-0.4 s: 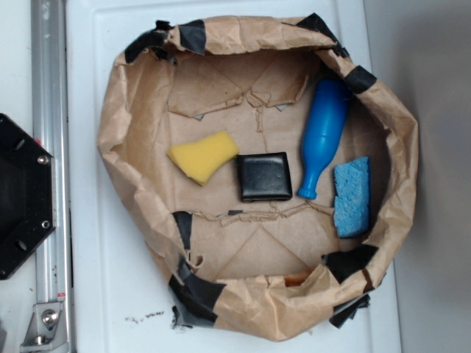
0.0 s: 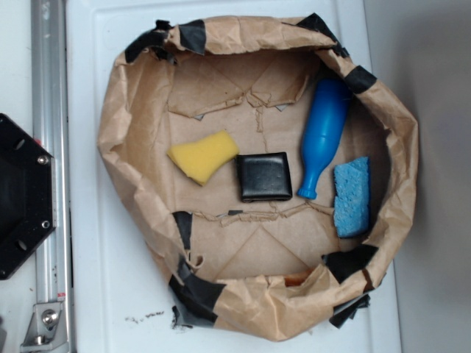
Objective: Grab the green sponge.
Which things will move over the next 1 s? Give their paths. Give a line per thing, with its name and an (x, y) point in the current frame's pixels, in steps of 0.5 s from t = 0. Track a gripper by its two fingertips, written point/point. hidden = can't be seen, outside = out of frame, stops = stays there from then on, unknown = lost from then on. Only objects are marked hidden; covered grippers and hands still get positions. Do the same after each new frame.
black robot gripper: outside (215, 160)/(252, 79) (202, 206)/(261, 118)

